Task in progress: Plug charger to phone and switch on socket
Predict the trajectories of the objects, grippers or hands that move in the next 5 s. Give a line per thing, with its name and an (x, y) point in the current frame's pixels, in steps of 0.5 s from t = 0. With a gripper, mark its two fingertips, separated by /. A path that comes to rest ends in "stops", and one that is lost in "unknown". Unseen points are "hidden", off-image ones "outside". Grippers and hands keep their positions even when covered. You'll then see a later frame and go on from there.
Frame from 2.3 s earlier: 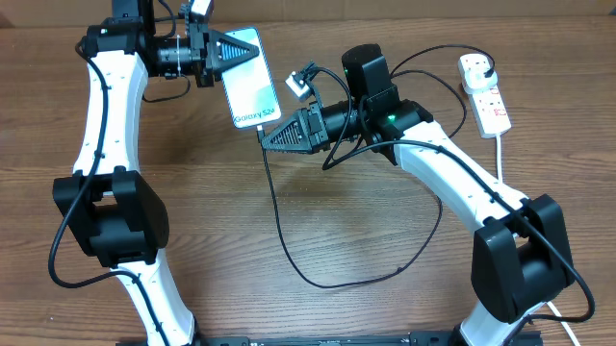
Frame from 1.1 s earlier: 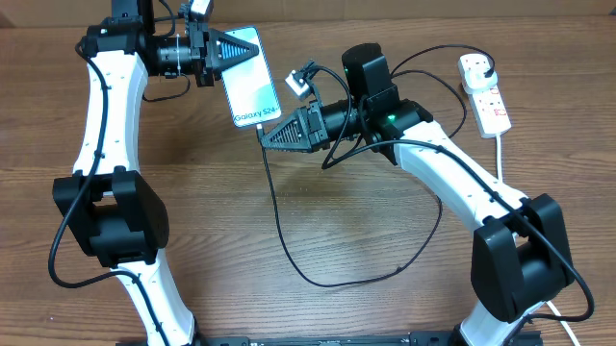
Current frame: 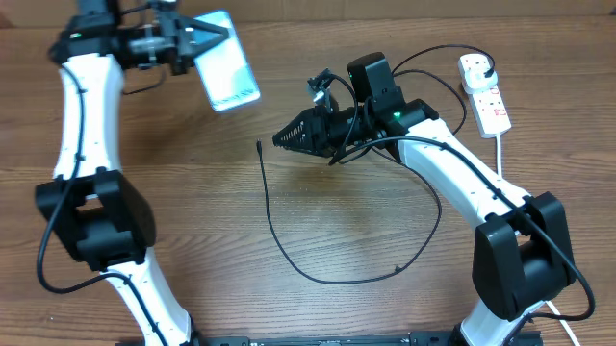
Galaxy S24+ smartphone: (224, 61) (188, 67) (179, 84) (180, 88) (181, 90) (181, 90) (181, 91) (195, 93) (200, 92) stops
black charging cable: (376, 163) (376, 163) (376, 163) (376, 163) (376, 163) (376, 163) (377, 165) (379, 166) (381, 169) (383, 175) (383, 174)
robot's left gripper: (221, 35)/(221, 35) (186, 48)/(186, 48) (177, 66)/(177, 66) (179, 72)/(179, 72) (179, 72)/(179, 72) (179, 72)/(179, 72) (179, 74)/(179, 73) (198, 73)/(198, 73) (202, 69)/(202, 69) stops
robot's right gripper: (277, 142)/(287, 145) (266, 130)/(279, 129) (256, 145)/(267, 141) (256, 152)/(267, 148) (252, 152)/(264, 147) (254, 152)/(263, 147) (264, 158)/(264, 158) (284, 156)/(284, 156) (285, 161)/(285, 161) (292, 182)/(292, 182) (292, 180)/(294, 180)

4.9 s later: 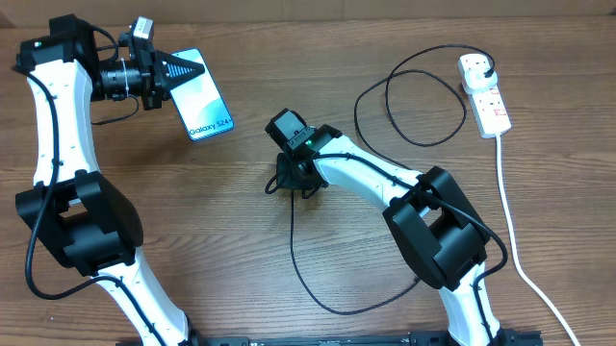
Galaxy S24+ smartphone: (200, 94) (200, 95) (205, 95) (216, 96) (227, 97) (232, 96) (233, 94) stops
robot's left gripper: (202, 70)/(202, 70) (202, 71)/(202, 70) (202, 72)/(202, 72) (202, 72)/(202, 71) (229, 72)/(229, 72) (239, 70)/(239, 70) (244, 70)/(244, 70) stops
robot's right gripper: (294, 181)/(294, 181) (291, 180)/(291, 180) (281, 188)/(282, 187) (266, 187)/(266, 187) (258, 183)/(258, 183) (256, 177)/(256, 177) (253, 161)/(253, 161) (252, 160)/(252, 160) (251, 159)/(251, 159) (255, 155)/(255, 155) (256, 154)/(256, 154)

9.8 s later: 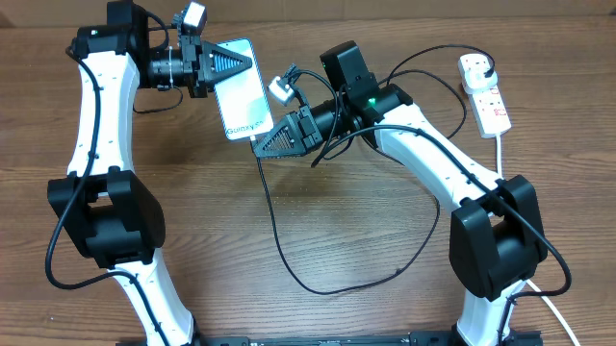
Galaxy S24+ smartphone: (242, 88) (242, 89) (242, 89) (242, 88) (242, 89) (249, 96) (243, 99) (234, 113) (227, 134) (231, 145) (235, 153)
black charging cable: (375, 165) (375, 165) (375, 165) (375, 164) (375, 164) (375, 167) (375, 167) (372, 170) (370, 174) stops
robot's left gripper: (250, 63)/(250, 63) (252, 64)/(252, 63) (252, 63)/(252, 63) (252, 65)/(252, 65) (252, 66)/(252, 66) (258, 72)/(258, 72) (258, 75)/(258, 75) (241, 98)/(241, 98) (236, 118)/(236, 118) (239, 130)/(239, 130) (244, 141)/(244, 140)
robot's right gripper: (258, 153)/(258, 153) (258, 153)/(258, 153) (257, 151)/(257, 151) (256, 150)/(256, 150) (256, 149)/(256, 149) (256, 141)/(256, 142) (263, 130)/(266, 133) (302, 106)/(310, 116) (293, 138)/(320, 144) (290, 147)/(322, 149) (290, 147)/(322, 149)

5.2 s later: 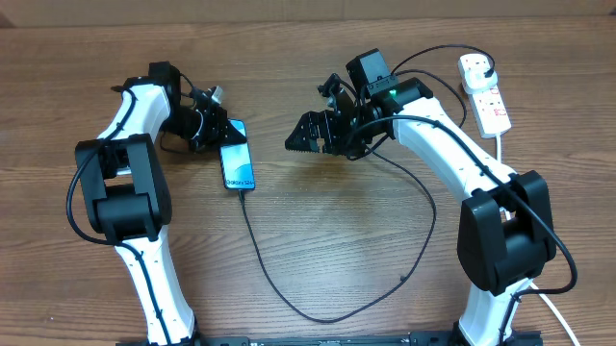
robot's left gripper: (243, 141)/(243, 141) (240, 143)/(242, 141) (236, 146)/(242, 142) (232, 148)/(241, 142) (220, 148)/(234, 141) (205, 152)/(220, 145) (139, 77)/(184, 58) (131, 75)/(180, 56) stops
robot's right gripper: (290, 147)/(322, 149) (290, 147)/(322, 149) (290, 147)/(322, 149) (290, 147)/(322, 149) (290, 147)/(322, 149) (292, 147)/(325, 148) (371, 99)/(407, 109) (504, 72)/(542, 99) (519, 63)/(558, 89) (517, 77)/(552, 103) (509, 85)/(543, 109)

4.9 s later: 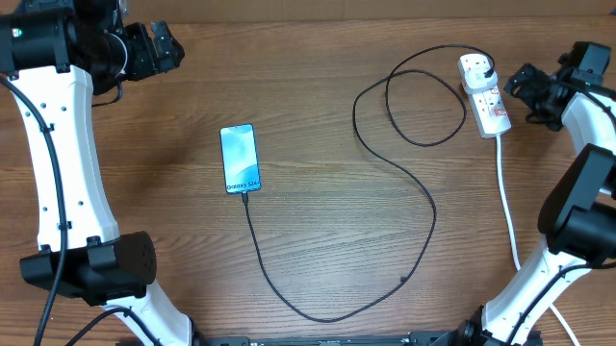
robot's right gripper: (511, 83)/(545, 107) (503, 87)/(536, 110) (498, 89)/(531, 112) stops

